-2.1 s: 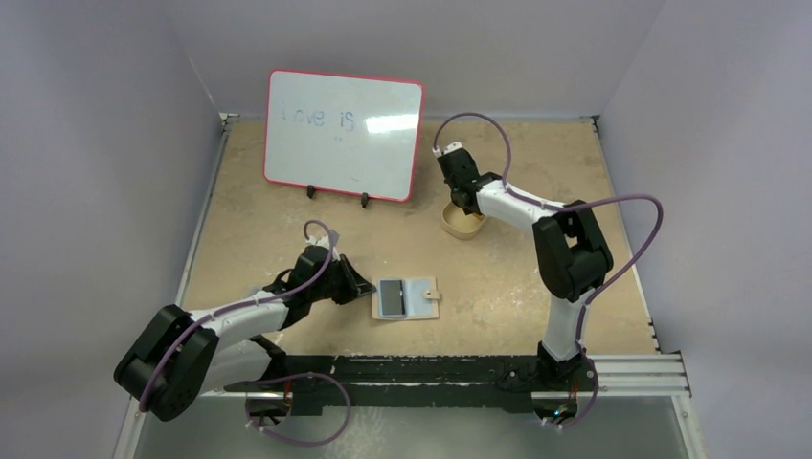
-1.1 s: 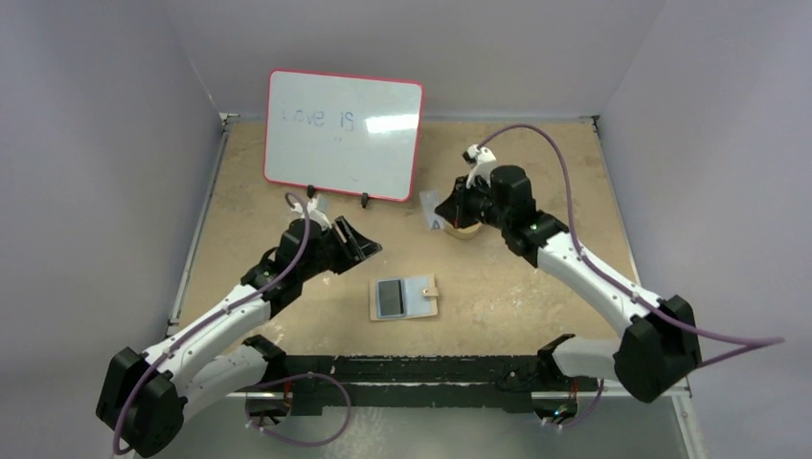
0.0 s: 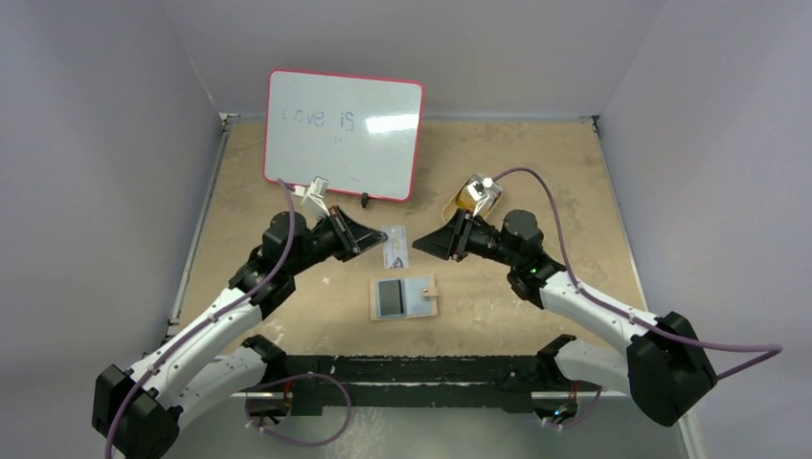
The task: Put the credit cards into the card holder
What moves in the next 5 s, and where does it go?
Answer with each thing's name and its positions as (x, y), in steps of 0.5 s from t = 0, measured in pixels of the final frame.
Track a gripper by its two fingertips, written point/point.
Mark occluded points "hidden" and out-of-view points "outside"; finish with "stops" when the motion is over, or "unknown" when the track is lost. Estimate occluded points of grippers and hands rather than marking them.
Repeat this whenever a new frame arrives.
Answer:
silver patterned credit card: (396, 247) (388, 294) (393, 297) (395, 297) (396, 297) (398, 297) (402, 299) (405, 300) (405, 301) (411, 298) (417, 300)
robot's left gripper: (385, 234)/(386, 234) (380, 277)/(381, 276) (388, 282)/(388, 282) (388, 285)/(389, 284) (389, 285)/(390, 284) (391, 284)/(391, 283) (395, 286)/(396, 285) (398, 287)/(399, 287) (398, 288)/(399, 288) (402, 286)/(403, 286) (410, 286)/(411, 286)
robot's right gripper: (413, 242)/(418, 241) (413, 278)/(422, 278) (420, 286)/(426, 286) (422, 287)/(426, 287) (423, 287)/(427, 286) (422, 287)/(426, 287) (422, 284)/(431, 284) (430, 292)/(437, 292) (430, 292)/(437, 292) (432, 292)/(437, 293) (437, 291)/(444, 292)

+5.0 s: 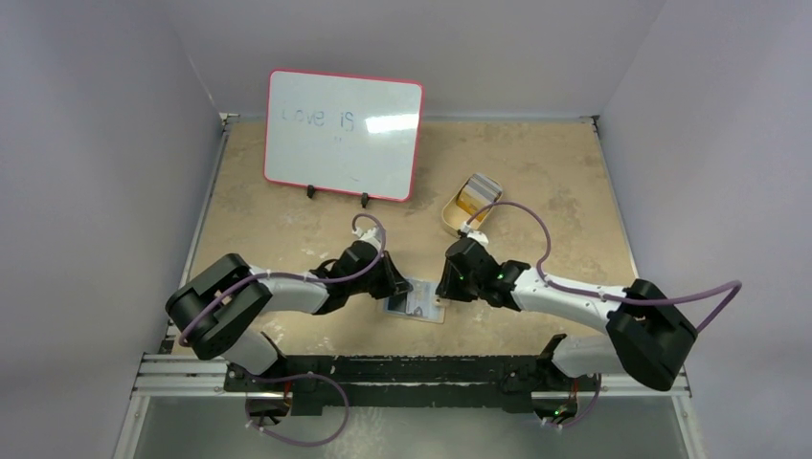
robot's left gripper: (410, 287)/(411, 286) (407, 286)/(408, 286) (414, 290)/(415, 289) (403, 287)/(410, 286) (372, 280)/(381, 276) (377, 290)/(386, 286) (392, 284)/(396, 282) (396, 283)/(397, 282) (397, 283)/(397, 283) (396, 283)/(397, 282) (391, 279)/(392, 279)
robot's right gripper: (437, 291)/(444, 292) (435, 293)/(444, 295) (434, 291)/(440, 292) (431, 287)/(439, 288) (411, 282)/(417, 282) (411, 289)/(414, 289) (410, 289)/(414, 289) (411, 290)/(414, 290) (411, 290)/(414, 290) (408, 289)/(414, 289) (397, 285)/(412, 286)

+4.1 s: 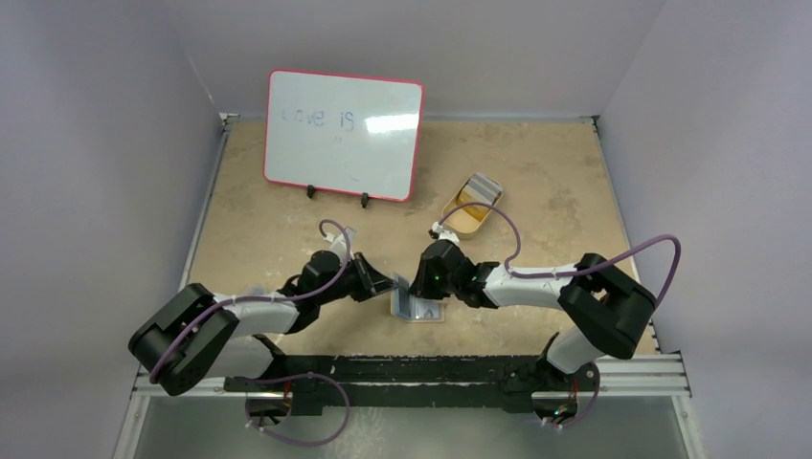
robot's right gripper: (410, 290)/(414, 290) (408, 289)/(415, 289) (390, 286)/(407, 286) (396, 293)/(407, 293) (409, 292)/(420, 292) (425, 287)/(437, 287) (445, 199)/(458, 196) (463, 195)/(481, 186) (470, 195)/(483, 188) (477, 192)/(484, 187) (478, 190)/(485, 185)

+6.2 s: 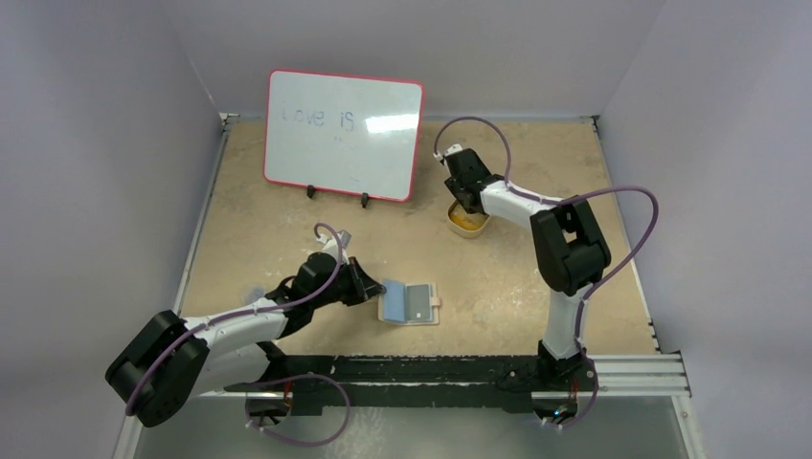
silver credit card with black stripe: hidden hidden hidden hidden hidden (408, 269) (406, 284) (403, 289) (401, 295) stops
robot's left gripper: (383, 288)/(384, 288) (383, 288)/(384, 288) (383, 288)/(384, 288) (380, 287)/(381, 287) (373, 286)/(374, 286) (369, 288)/(372, 287) (368, 289)/(369, 289) stops
robot's right gripper: (477, 199)/(493, 187) (485, 193)/(493, 187) (490, 189)/(492, 187) (476, 189)/(476, 189) (433, 226)/(433, 226) (413, 267)/(413, 267) (410, 280)/(410, 280) (408, 286)/(408, 286) (408, 292)/(408, 292) stops

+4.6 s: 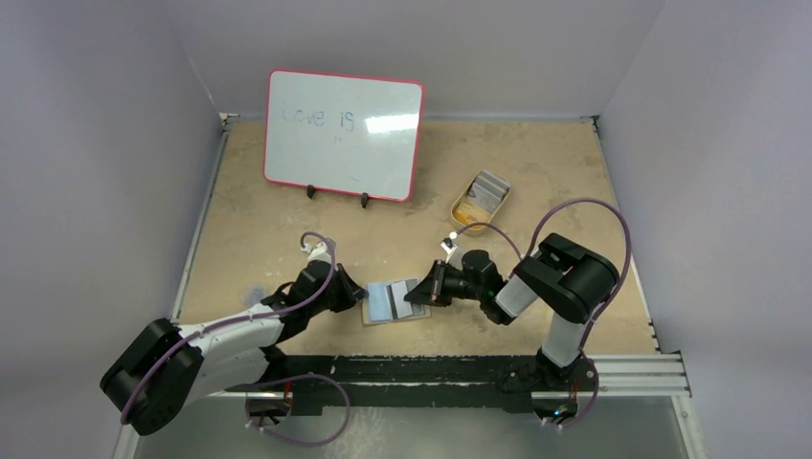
robot's right gripper: (404, 297)/(404, 297) (404, 296)/(404, 296) (405, 295)/(405, 295) (404, 292)/(404, 292) (398, 294)/(398, 294) (397, 297)/(397, 297) (397, 295)/(397, 295) (392, 290)/(399, 290) (385, 291)/(391, 291) stops

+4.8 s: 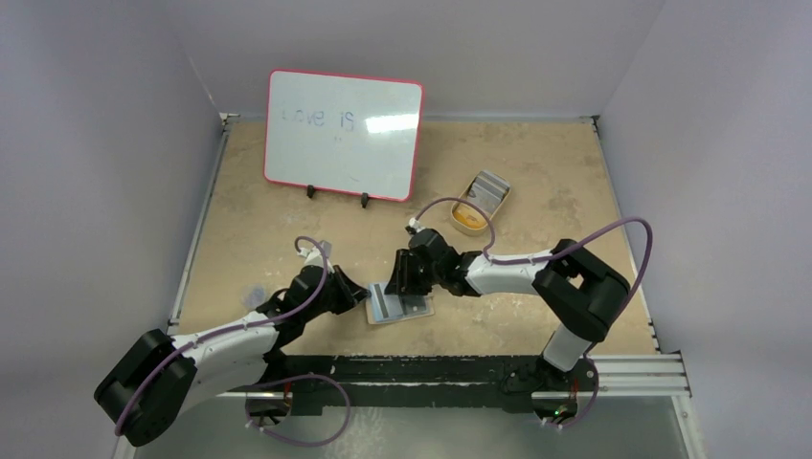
robot's left gripper: (368, 292)/(369, 291) (368, 293)/(369, 292) (368, 293)/(369, 293) (366, 293)/(366, 293) (358, 281)/(370, 277) (352, 268)/(368, 264) stops
robot's right gripper: (386, 291)/(396, 292) (386, 294)/(395, 294) (385, 294)/(392, 294) (390, 286)/(400, 284) (435, 195)/(448, 192) (481, 185)/(497, 179) (481, 185)/(498, 177) (476, 186)/(496, 174) (478, 196)/(500, 181) (486, 197)/(503, 184) (493, 188)/(501, 182)

